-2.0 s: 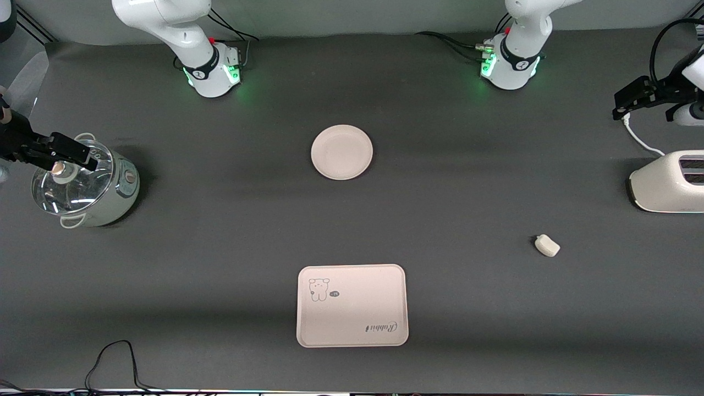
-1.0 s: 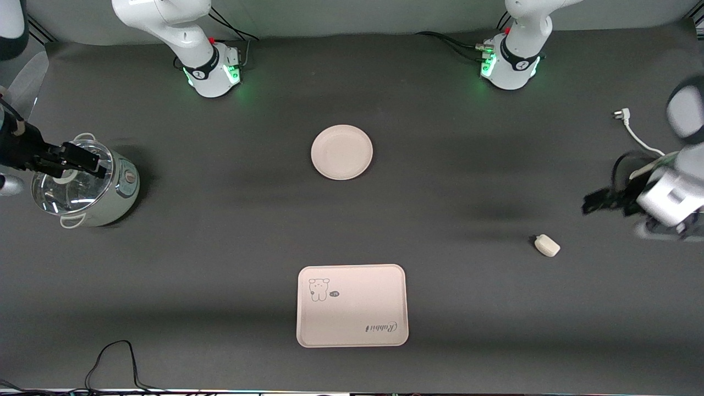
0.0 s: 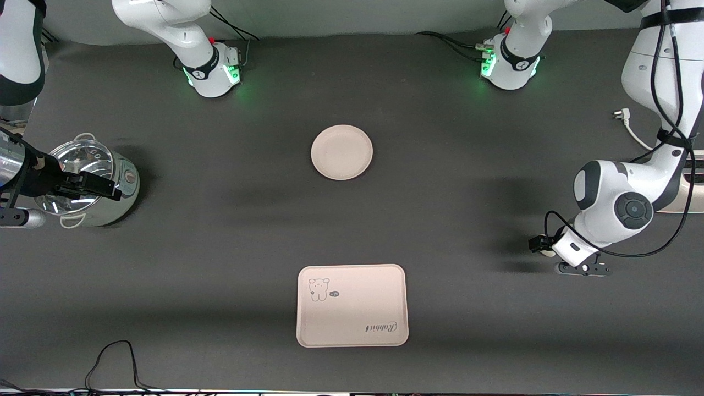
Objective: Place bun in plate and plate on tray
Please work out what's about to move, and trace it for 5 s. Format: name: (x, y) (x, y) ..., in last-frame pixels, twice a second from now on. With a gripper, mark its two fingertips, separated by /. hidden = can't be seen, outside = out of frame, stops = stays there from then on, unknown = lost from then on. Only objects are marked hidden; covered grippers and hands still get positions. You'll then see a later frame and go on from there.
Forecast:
small white bun: (547, 245) (547, 245) (547, 246) (491, 202) (410, 165) (366, 154) hidden hidden hidden hidden hidden
robot's left gripper: (534, 250)/(565, 251) (535, 248)/(557, 249) (541, 248)/(551, 248) (486, 205)/(497, 202) (400, 165)/(410, 161) (362, 147)/(372, 143) (352, 152)/(361, 149) (339, 148)/(360, 140) (345, 157)/(372, 147) (412, 226)/(443, 208) (507, 232)/(544, 215)
robot's right gripper: (82, 196)/(119, 197) (84, 196)/(121, 196) (109, 203)/(146, 202) (114, 208)/(151, 207) (168, 223)/(197, 224) (215, 231)/(244, 235) (240, 233)/(264, 240) (245, 231)/(267, 239) (244, 230)/(265, 237) (247, 229)/(267, 235) (260, 197)/(281, 200)

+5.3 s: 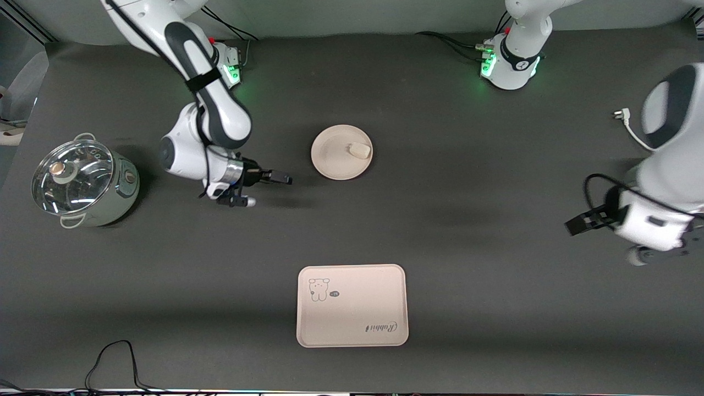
small white bun: (359, 150) (359, 150) (359, 150) (351, 166) (344, 183) (336, 226) (328, 271) (337, 313) (342, 325) (349, 322) (351, 321)
round beige plate: (342, 152) (342, 152) (342, 152) (344, 159) (346, 167) (338, 207) (328, 249) (336, 288) (340, 301) (348, 299) (350, 298)
robot's left gripper: (572, 230)/(613, 216) (597, 218)/(641, 207) (603, 214)/(647, 206) (613, 199)/(659, 193) (617, 189)/(662, 184) (612, 187)/(657, 183) (607, 189)/(654, 186) stops
robot's right gripper: (268, 181)/(289, 182) (296, 163)/(317, 163) (308, 157)/(326, 157) (318, 158)/(319, 158) (317, 163)/(318, 163) (310, 194)/(311, 194) (294, 246)/(295, 247) (301, 282)/(302, 282) (305, 297)/(306, 297) (318, 289)/(319, 289) (311, 289)/(323, 292)

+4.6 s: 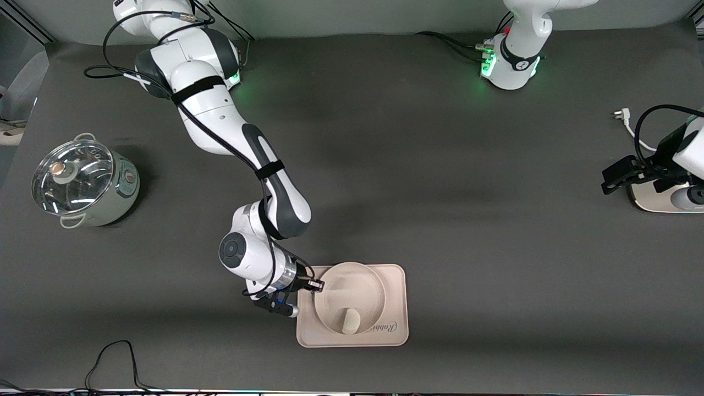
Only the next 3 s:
robot's right gripper: (317, 289)/(318, 289) (307, 289)/(324, 293) (279, 285)/(309, 289) (207, 249)/(241, 248) (115, 210)/(154, 206) (79, 195)/(119, 191) (87, 179)/(126, 173)

